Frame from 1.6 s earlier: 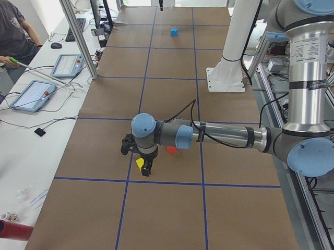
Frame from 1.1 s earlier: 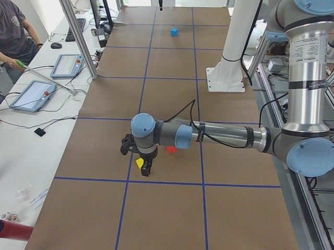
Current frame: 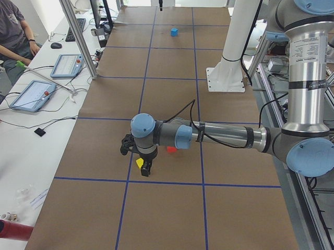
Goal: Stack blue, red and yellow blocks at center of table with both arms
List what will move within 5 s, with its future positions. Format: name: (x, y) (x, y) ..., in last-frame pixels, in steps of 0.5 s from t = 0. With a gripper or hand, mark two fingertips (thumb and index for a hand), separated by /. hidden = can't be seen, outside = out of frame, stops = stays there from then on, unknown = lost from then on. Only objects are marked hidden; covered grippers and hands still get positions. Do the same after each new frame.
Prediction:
blue block: (174, 32) (174, 32) (174, 32) (174, 32) (174, 32) (174, 32) (174, 32) (174, 32) (170, 36) (162, 47) (159, 57)
robot's right gripper: (162, 12)/(161, 8) (165, 15)/(164, 11) (169, 21)/(169, 18) (171, 27)/(173, 23) (173, 31)/(176, 27) (174, 33)/(176, 29) (174, 35)/(176, 31) (174, 36)/(176, 33) (170, 37)/(172, 35) (162, 51)/(163, 48) (158, 69)/(160, 65)

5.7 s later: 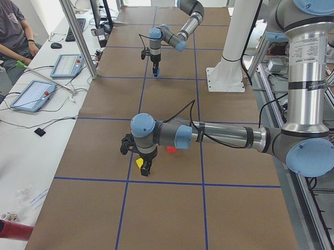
hand on the left: (31, 60)/(30, 64) (31, 60)/(30, 64) (31, 60)/(30, 64) (31, 60)/(30, 64) (31, 60)/(30, 64) (31, 60)/(30, 64) (31, 60)/(30, 64) (31, 60)/(30, 64) (31, 58)/(29, 62) (26, 42)/(27, 45) (21, 26)/(25, 28)
hand on the right: (31, 52)/(34, 56) (31, 52)/(34, 56) (31, 52)/(34, 56) (31, 52)/(34, 56) (31, 52)/(34, 56) (31, 52)/(34, 56) (31, 52)/(34, 56) (31, 52)/(34, 56) (31, 51)/(34, 55) (26, 45)/(30, 49) (21, 38)/(26, 43)
robot's left gripper: (148, 173)/(153, 156) (148, 173)/(153, 156) (148, 173)/(153, 156) (148, 173)/(153, 156) (148, 173)/(153, 156) (147, 173)/(153, 156) (147, 165)/(151, 149) (151, 156)/(153, 141) (160, 150)/(160, 137) (170, 151)/(167, 138) (176, 153)/(174, 140)
robot's right gripper: (156, 77)/(157, 73) (157, 79)/(158, 75) (158, 79)/(158, 75) (157, 80)/(158, 76) (158, 80)/(158, 76) (157, 79)/(158, 72) (155, 69)/(156, 63) (156, 58)/(157, 52) (157, 42)/(158, 37) (159, 39)/(160, 34) (159, 39)/(160, 34)

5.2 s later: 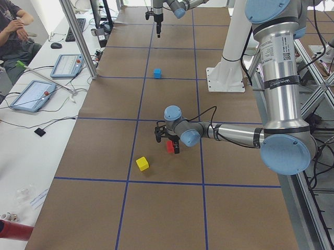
red block: (171, 146) (171, 146) (170, 143) (165, 125) (157, 91) (157, 81) (156, 72) (155, 64) (155, 66) stops
hand on the left: (20, 20)/(24, 23) (21, 22)/(25, 25) (23, 24)/(28, 27) (26, 25)/(30, 29) (24, 24)/(28, 27) (24, 24)/(28, 27) (23, 23)/(27, 26) (24, 29)/(28, 32) (31, 55)/(30, 59) (32, 59)/(31, 63) (32, 59)/(31, 64)
hand on the right: (20, 36)/(25, 41) (23, 40)/(28, 44) (26, 44)/(31, 48) (28, 45)/(33, 49) (27, 43)/(32, 47) (27, 42)/(31, 46) (26, 41)/(30, 45) (26, 42)/(31, 46) (32, 49)/(35, 53) stops
robot's left gripper: (176, 153)/(174, 140) (175, 153)/(174, 141) (174, 152)/(173, 142) (166, 133)/(166, 126) (161, 91)/(162, 86) (159, 67)/(160, 63) (157, 66)/(158, 63) (157, 69)/(159, 65) (157, 70)/(158, 66) stops
robot's right gripper: (159, 39)/(160, 34) (160, 39)/(160, 34) (160, 39)/(161, 34) (159, 37)/(160, 32) (159, 31)/(160, 26) (160, 28)/(160, 23) stops

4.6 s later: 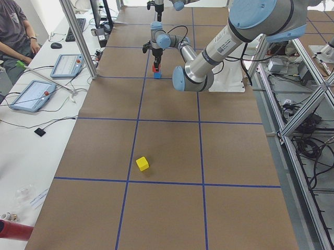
hand on the left: (32, 59)/(31, 64) (32, 59)/(31, 64) (32, 59)/(31, 64) (32, 59)/(31, 64) (32, 59)/(31, 64) (32, 59)/(31, 64) (32, 54)/(32, 58) (32, 36)/(34, 40) (31, 23)/(35, 28) (27, 21)/(32, 26) (26, 20)/(31, 25)

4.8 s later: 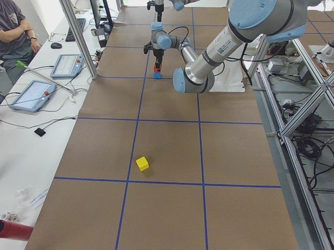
robot's left gripper: (159, 72)/(160, 68) (159, 72)/(160, 68) (159, 72)/(160, 69) (159, 72)/(160, 68) (159, 72)/(160, 68) (158, 72)/(161, 65) (157, 66)/(159, 58) (152, 93)/(158, 84) (145, 133)/(150, 122) (143, 155)/(141, 142) (146, 164)/(139, 152)

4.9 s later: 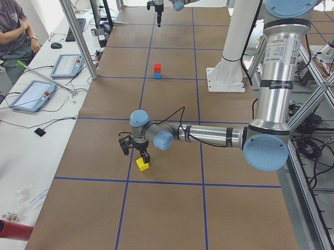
yellow block: (142, 164) (142, 164) (142, 164) (142, 148) (140, 119) (140, 92) (145, 80) (151, 68) (154, 61) stops
hand on the left: (22, 19)/(27, 22) (26, 22)/(30, 25) (27, 23)/(31, 27) (29, 25)/(33, 29) (32, 28)/(36, 33) (34, 31)/(39, 35) stops
robot's left gripper: (145, 163)/(139, 150) (146, 167)/(140, 155) (146, 169)/(139, 157) (145, 169)/(140, 158) (138, 140)/(134, 133) (143, 90)/(141, 84) (150, 62)/(151, 58) (153, 61)/(154, 57) (155, 63)/(156, 59) stops

